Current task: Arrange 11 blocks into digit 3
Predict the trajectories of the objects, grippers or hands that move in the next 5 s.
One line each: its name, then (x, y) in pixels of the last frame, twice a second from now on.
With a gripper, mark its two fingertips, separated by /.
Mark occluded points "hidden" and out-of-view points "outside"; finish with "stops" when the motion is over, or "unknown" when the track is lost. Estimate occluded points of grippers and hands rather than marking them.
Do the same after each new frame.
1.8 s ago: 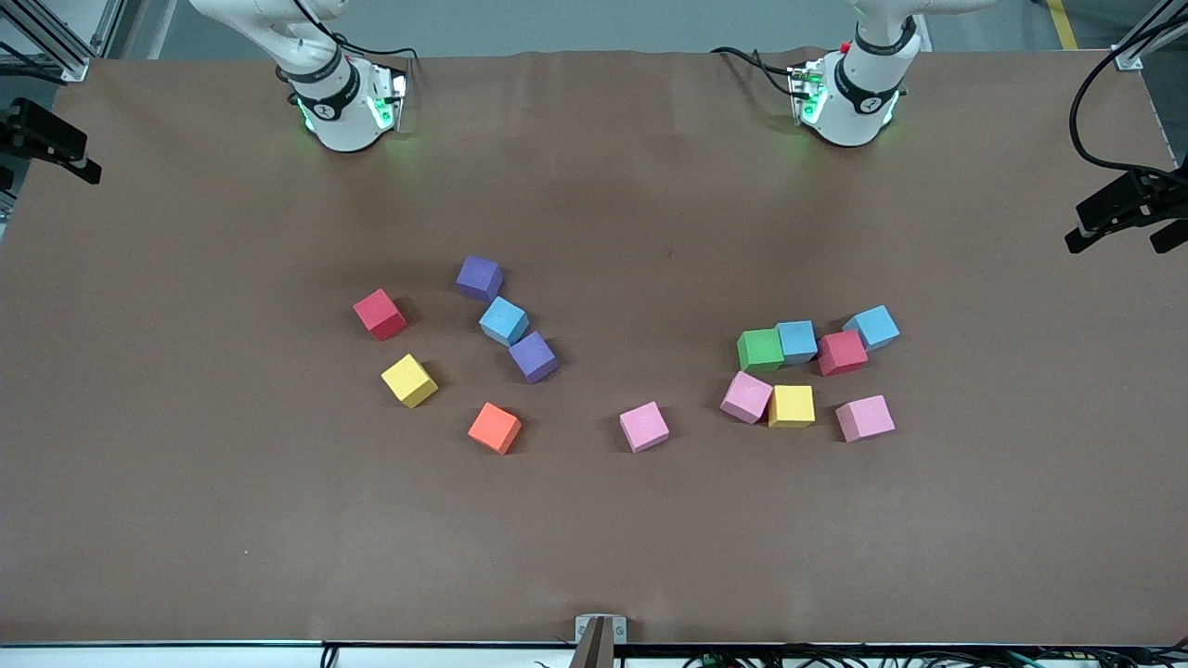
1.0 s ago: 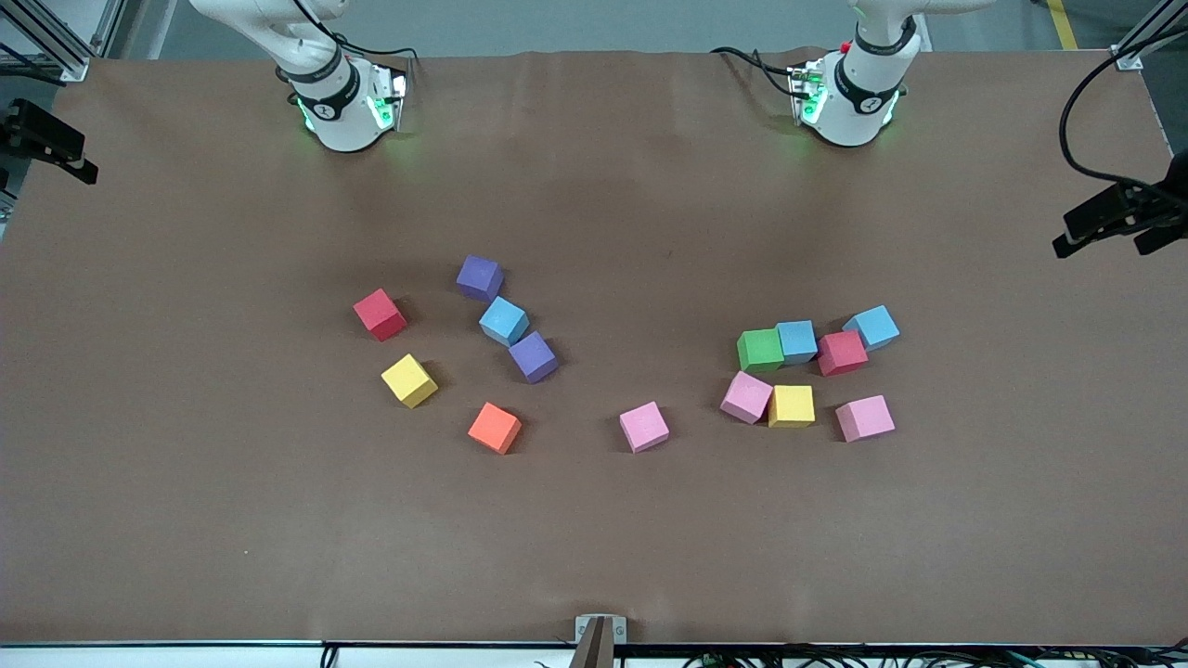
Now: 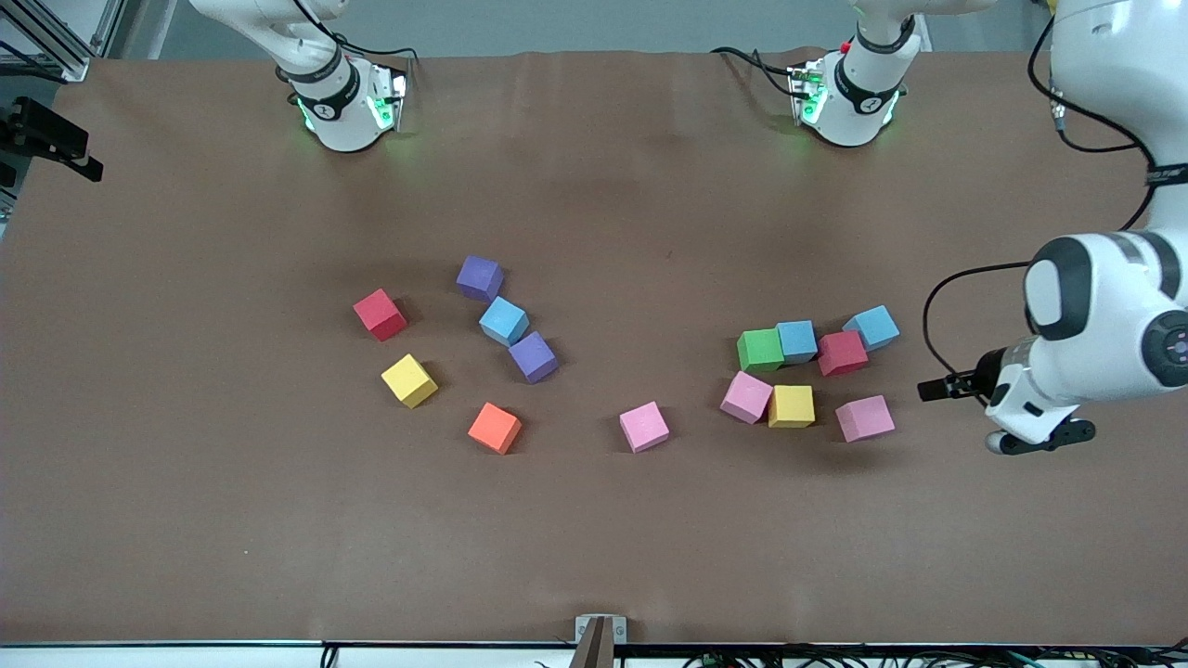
pink block: (865, 417) (865, 417) (865, 417) (865, 417) (857, 411) (770, 350) (675, 283) (606, 235) (602, 235) (598, 234) hidden
robot's left gripper: (924, 392)/(978, 382) (873, 422)/(921, 406) (857, 430)/(902, 414) (857, 431)/(886, 422) (851, 425)/(878, 417) (752, 330)/(781, 326) (625, 249)/(653, 246) (588, 235)/(614, 234) (586, 237)/(611, 237) (578, 236)/(615, 236) (584, 259)/(633, 257)
robot's right gripper: (17, 180)/(99, 175) (19, 178)/(100, 173) (20, 179)/(101, 174) (20, 179)/(101, 174) (18, 179)/(99, 174) (17, 203)/(97, 199) (21, 262)/(97, 262) (76, 304)/(141, 314) (185, 310)/(241, 332) (281, 305)/(332, 326) (389, 274)/(439, 290)

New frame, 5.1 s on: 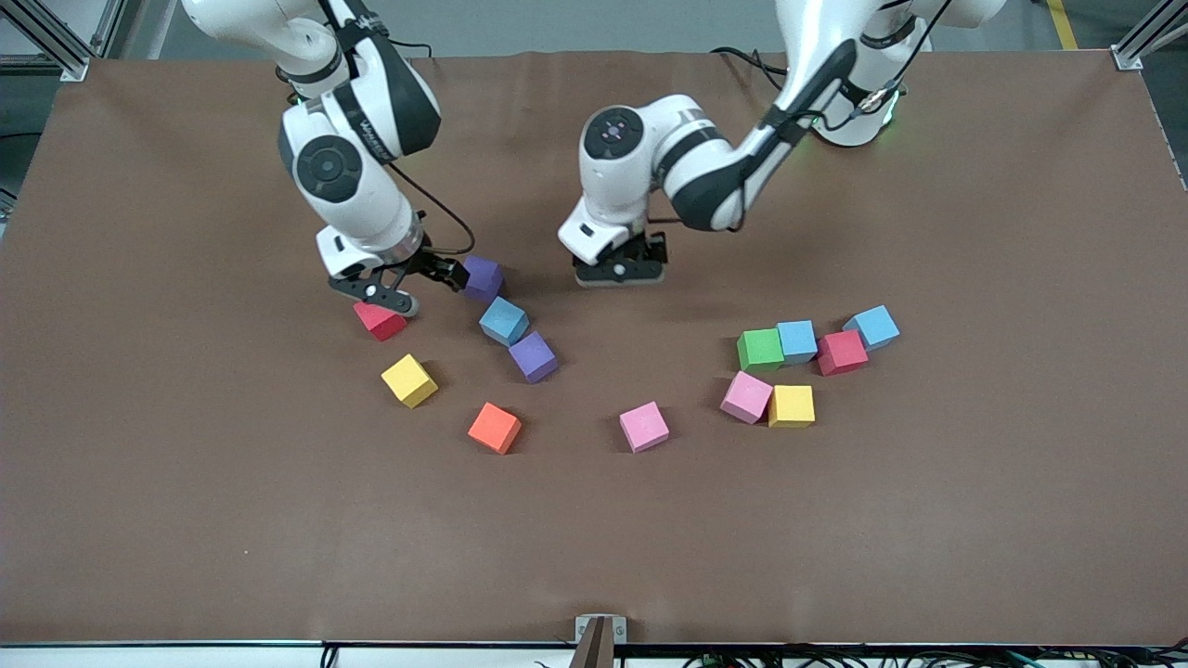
purple block: (479, 278) (479, 278) (479, 278) (479, 278) (482, 278) (499, 273) (516, 264) (531, 252) (543, 239) (549, 236) (554, 237)
pink block: (746, 397) (746, 397) (746, 397) (746, 397) (746, 397) (746, 397) (746, 397) (738, 391) (718, 379) (684, 339) (672, 289)
robot's left gripper: (597, 275)/(648, 274) (679, 337)/(732, 345) (711, 379)/(763, 390) (725, 394)/(776, 408) (718, 399)/(767, 413) (720, 400)/(769, 414) (727, 402)/(759, 411) (729, 405)/(758, 407) (713, 394)/(739, 384) (692, 350)/(702, 325) (685, 295)/(684, 270)
robot's right gripper: (408, 270)/(456, 286) (430, 269)/(475, 284) (452, 275)/(495, 288) (455, 275)/(496, 288) (465, 280)/(490, 290) (485, 266)/(498, 284) (505, 252)/(508, 275) (525, 235)/(525, 257) (535, 224)/(535, 246) (540, 224)/(540, 246) (545, 225)/(545, 247)

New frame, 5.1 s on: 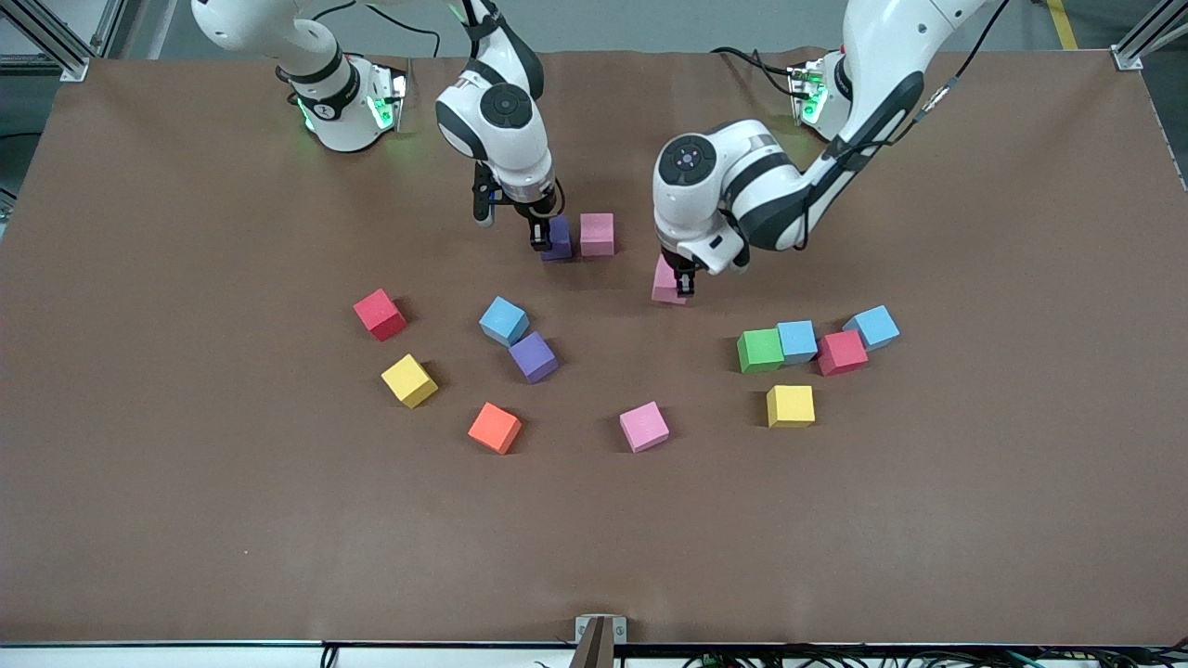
pink block: (670, 282) (656, 250) (647, 238) (640, 238) (633, 238) stops
robot's left gripper: (683, 289)/(681, 264) (675, 263)/(672, 238) (658, 243)/(656, 219) (646, 247)/(645, 223) (642, 249)/(640, 225) (641, 256)/(638, 220) (634, 261)/(632, 218) (638, 283)/(637, 236) (670, 337)/(689, 289) (719, 375)/(759, 341) (751, 392)/(800, 373)
robot's right gripper: (545, 226)/(546, 248) (548, 228)/(549, 250) (550, 227)/(550, 249) (552, 225)/(553, 247) (554, 226)/(554, 248) (555, 226)/(555, 248) (555, 226)/(555, 248) (554, 217)/(554, 257) (554, 217)/(555, 257) (548, 208)/(552, 249) (513, 223)/(526, 266)

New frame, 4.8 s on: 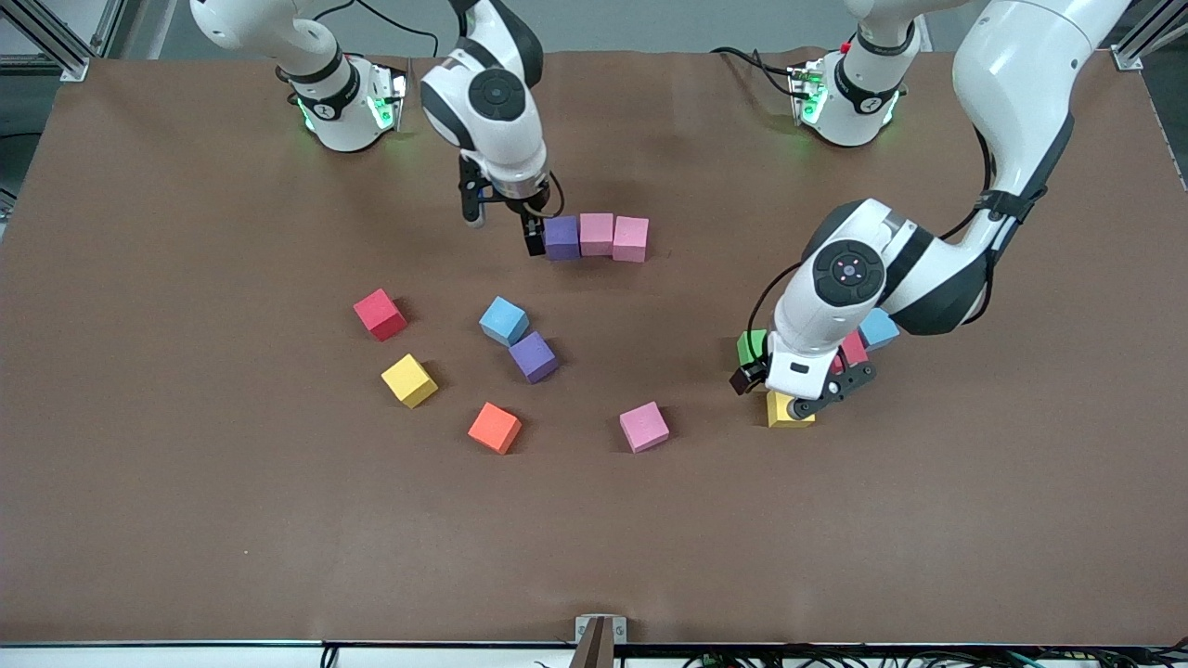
light blue block: (503, 321) (503, 321) (503, 321) (503, 321) (511, 319) (543, 300) (558, 282) (561, 276) stops
robot's left gripper: (746, 387)/(792, 361) (760, 398)/(810, 386) (775, 410)/(826, 405) (771, 404)/(822, 403) (770, 402)/(817, 401) (778, 405)/(810, 404) (782, 412)/(813, 408) stops
robot's right gripper: (534, 207)/(539, 250) (486, 254)/(516, 289) (483, 303)/(523, 325) (487, 308)/(519, 324) (495, 313)/(524, 318) (528, 294)/(557, 293) (543, 277)/(572, 274) (545, 272)/(574, 270) stops

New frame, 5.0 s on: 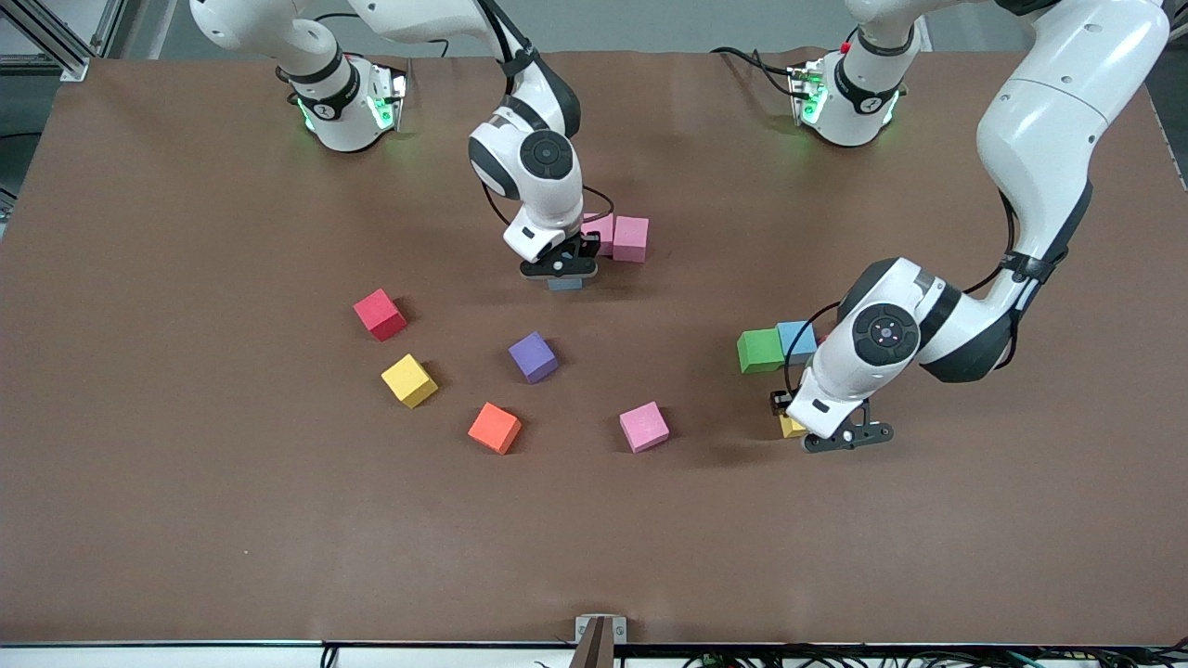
purple block: (533, 356) (533, 356) (533, 356) (533, 356) (533, 356) (533, 356) (533, 356) (539, 344) (546, 329) (554, 315) (560, 308)
robot's right gripper: (550, 264)/(577, 263) (538, 261)/(582, 259) (532, 271)/(580, 272) (471, 315)/(520, 329) (493, 339)/(529, 373) (503, 344)/(536, 378) (512, 339)/(542, 368) (524, 343)/(545, 359) (542, 331)/(570, 335) (540, 316)/(568, 315) (543, 311)/(571, 310)

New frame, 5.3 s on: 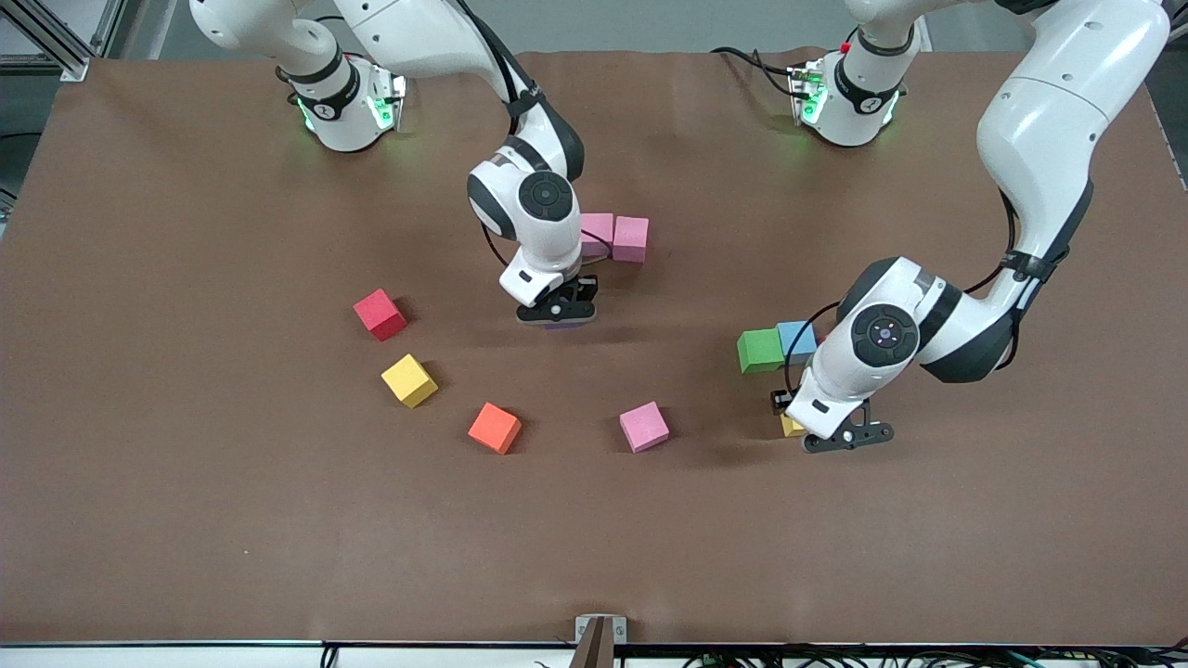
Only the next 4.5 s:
yellow block: (800, 416) (790, 411) (775, 400) (759, 386) (726, 348) (706, 330) (674, 312) (632, 296) (613, 296) (605, 295)
robot's left gripper: (787, 411)/(819, 406) (776, 409)/(808, 403) (759, 394)/(791, 386) (744, 381)/(775, 372) (707, 341)/(731, 322) (696, 333)/(718, 312) (653, 311)/(666, 284) (625, 306)/(623, 278) (608, 309)/(606, 282) (601, 305)/(600, 278)
robot's right gripper: (545, 309)/(573, 308) (545, 303)/(573, 301) (545, 303)/(573, 301) (549, 300)/(576, 298) (541, 299)/(578, 297) (517, 287)/(569, 288) (408, 334)/(457, 354) (378, 355)/(411, 391) (394, 357)/(426, 390) (391, 365)/(419, 396)

